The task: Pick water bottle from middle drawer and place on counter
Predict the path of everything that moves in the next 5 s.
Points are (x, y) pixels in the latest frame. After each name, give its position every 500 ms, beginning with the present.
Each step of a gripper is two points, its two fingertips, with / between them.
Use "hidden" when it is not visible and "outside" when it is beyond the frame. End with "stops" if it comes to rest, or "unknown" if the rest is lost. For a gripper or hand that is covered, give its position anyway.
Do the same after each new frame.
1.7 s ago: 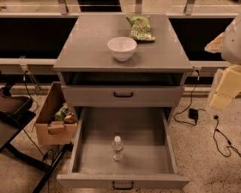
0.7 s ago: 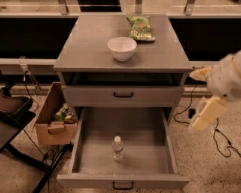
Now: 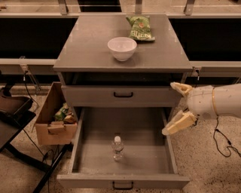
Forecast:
robot gripper with yellow fingers: (171, 84)/(163, 133) (165, 85)/(155, 132) (160, 88)/(149, 134) (153, 95)/(142, 138) (142, 107)/(129, 145) (136, 114)/(122, 150) (129, 122)/(115, 155) (124, 127)/(110, 159) (118, 132)/(107, 155) (113, 136)/(106, 149) (113, 136)/(106, 148)

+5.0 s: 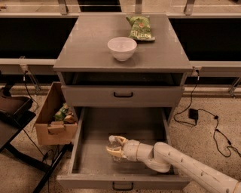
clear plastic water bottle: (115, 149) (115, 147) (109, 140) (100, 129) (89, 102) (77, 68) (72, 54) (73, 44) (79, 21) (83, 7) (84, 9)
robot gripper with yellow fingers: (113, 136)/(106, 148) (114, 135)/(106, 147) (109, 125)/(98, 140) (101, 111)/(86, 130) (91, 83)/(71, 100) (79, 47)/(56, 60) (75, 34)/(50, 44) (75, 24)/(51, 33) outside outside outside

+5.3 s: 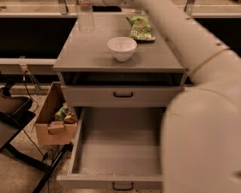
clear plastic water bottle: (85, 11) (82, 14) (79, 18) (77, 20) (78, 20) (83, 22) (85, 23) stops
robot gripper with yellow fingers: outside outside outside (77, 5)/(63, 10) (77, 7)/(65, 11) (82, 9)/(70, 13) (85, 11)/(74, 14) (86, 10)/(74, 15) (86, 10)/(73, 15) (92, 9)/(67, 20) outside

